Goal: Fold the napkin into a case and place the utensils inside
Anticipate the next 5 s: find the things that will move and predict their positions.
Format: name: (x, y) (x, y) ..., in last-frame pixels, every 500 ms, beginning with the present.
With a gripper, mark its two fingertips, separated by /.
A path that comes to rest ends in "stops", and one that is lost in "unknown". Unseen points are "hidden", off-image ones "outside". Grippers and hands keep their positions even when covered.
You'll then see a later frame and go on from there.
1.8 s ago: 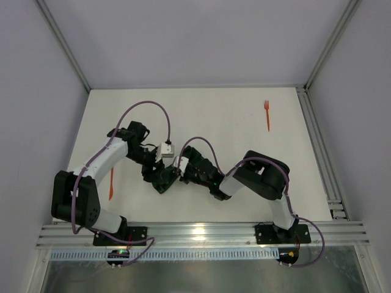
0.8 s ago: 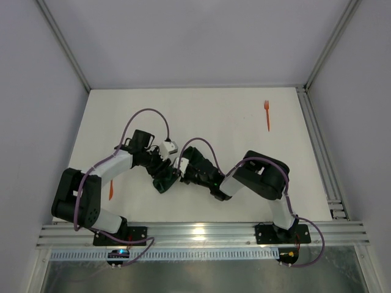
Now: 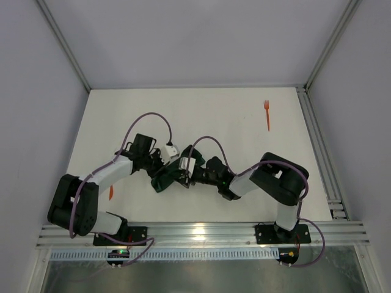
dark green napkin: (177, 168) (177, 168) (178, 170) (180, 171) (180, 174) (181, 176) (180, 176) (180, 174) (179, 172) (178, 167) (177, 165)
robot's left gripper: (164, 172)/(164, 172) (164, 173)/(164, 173) (165, 174)/(165, 174) (162, 174)/(164, 179) (161, 173)/(161, 173) (159, 173)/(161, 178) (160, 172)/(164, 179) (165, 173)/(167, 180) (165, 174)/(165, 174) (161, 168)/(161, 168) (161, 169)/(161, 169)
robot's right gripper: (171, 179)/(174, 167) (164, 176)/(168, 165) (167, 173)/(168, 171) (168, 172)/(168, 172) (170, 171)/(170, 171) (168, 181)/(168, 181) (168, 176)/(168, 176) (167, 174)/(167, 174) (170, 180)/(173, 174) (183, 168)/(186, 164) (182, 156)/(183, 155)

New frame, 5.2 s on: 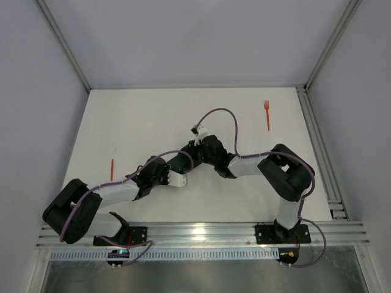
dark green napkin: (177, 165) (174, 166) (173, 169) (173, 171) (174, 172) stops
robot's left gripper: (161, 169)/(161, 169) (163, 167)/(161, 173) (163, 177)/(160, 189) (167, 178)/(166, 190) (171, 176)/(171, 185) (171, 180)/(172, 187) (173, 188)/(173, 188) (174, 187)/(174, 187) (174, 187)/(174, 188) (171, 186)/(171, 189) (166, 189)/(167, 190)
robot's right gripper: (181, 158)/(181, 157) (182, 165)/(182, 165) (182, 165)/(182, 165) (182, 165)/(182, 165) (182, 165)/(182, 165) (182, 165)/(182, 165) (182, 165)/(182, 165) (177, 170)/(177, 170) (175, 183)/(175, 183) stops

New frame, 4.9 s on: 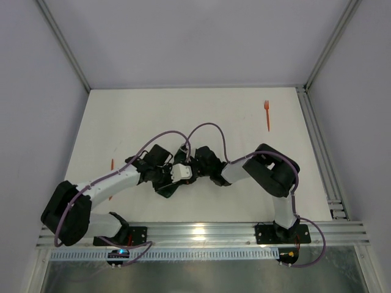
dark green napkin: (177, 172) (178, 171) (185, 166) (184, 166) (184, 167) (184, 168) (185, 169) (186, 170) (185, 169) (181, 176) (175, 181)
robot's left gripper: (168, 186)/(168, 187) (168, 187)/(168, 189) (170, 185)/(170, 186) (170, 185)/(171, 186) (171, 184)/(171, 185) (167, 181)/(169, 191) (184, 175)/(185, 188) (191, 168)/(193, 181) (191, 174)/(191, 174) (186, 179)/(186, 179) (183, 183)/(183, 183)
robot's right gripper: (174, 181)/(174, 181) (176, 180)/(176, 180) (187, 143)/(189, 142) (195, 149)/(196, 149) (199, 153)/(200, 152) (201, 154)/(202, 154) (201, 155)/(201, 155) (201, 156)/(201, 156) (201, 158)/(202, 158) (200, 150)/(205, 148) (215, 160)/(220, 148)

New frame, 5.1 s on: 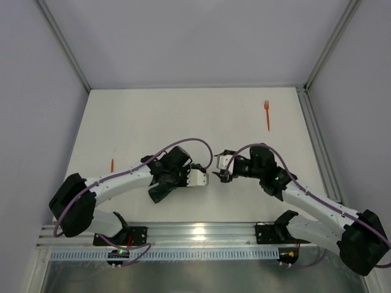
dark green napkin: (174, 181) (175, 184) (177, 186) (178, 188) (174, 190) (172, 191) (175, 191) (175, 192) (174, 195) (175, 198) (178, 201)
robot's left gripper: (182, 183)/(182, 183) (180, 187)/(180, 187) (179, 188)/(179, 188) (180, 188)/(180, 188) (178, 189)/(178, 189) (175, 190)/(175, 190) (179, 189)/(179, 189) (181, 190)/(181, 190) (181, 191)/(181, 191) (180, 186)/(180, 193) (174, 170)/(175, 178)
robot's right gripper: (212, 171)/(214, 156) (199, 190)/(197, 172) (203, 192)/(205, 174) (197, 196)/(195, 179) (187, 193)/(184, 177) (187, 196)/(184, 181) (190, 195)/(190, 179) (186, 197)/(184, 181) (185, 189)/(185, 187) (187, 191)/(187, 191) (189, 197)/(189, 197)

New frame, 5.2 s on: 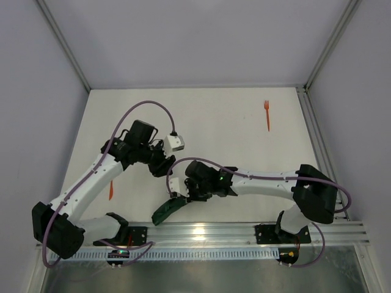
dark green napkin: (178, 202) (178, 190) (177, 179) (175, 176) (175, 176) (175, 176) (175, 176) (175, 176) (175, 176) (176, 176) (178, 178)
robot's left gripper: (170, 166)/(172, 173) (156, 156)/(160, 160) (156, 161)/(161, 166) (155, 164)/(160, 169) (154, 159)/(160, 165) (149, 163)/(154, 168) (150, 165)/(155, 169) (147, 166)/(153, 170) (146, 170)/(152, 174) (149, 174)/(152, 176) (151, 174)/(154, 176)
robot's right gripper: (190, 199)/(190, 198) (189, 196)/(189, 195) (185, 182)/(186, 181) (186, 172)/(191, 163) (203, 142)/(219, 128) (199, 172)/(199, 172) (201, 175)/(202, 175) (243, 93)/(257, 95) (258, 117)/(266, 118) (263, 111)/(270, 111) (264, 114)/(270, 114)

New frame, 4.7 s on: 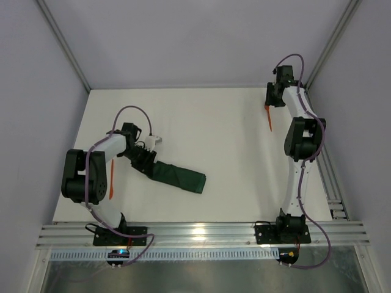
dark green napkin: (177, 176) (179, 178) (184, 180) stops
orange plastic fork: (269, 115) (266, 115) (251, 119) (201, 144) (170, 161) (167, 169) (170, 171) (173, 174) (175, 175) stops
robot's left gripper: (149, 174)/(152, 176) (153, 174)/(155, 176) (160, 171)/(162, 172) (157, 168)/(160, 170) (160, 166)/(162, 167) stops
robot's right gripper: (266, 107)/(273, 107) (266, 115)/(266, 115) (261, 123)/(261, 123) (194, 142)/(194, 142) (165, 161)/(165, 161) (166, 169)/(166, 169) (168, 169)/(168, 169) (179, 175)/(179, 175) (180, 173)/(180, 173) (182, 178)/(182, 178) (181, 183)/(184, 178)

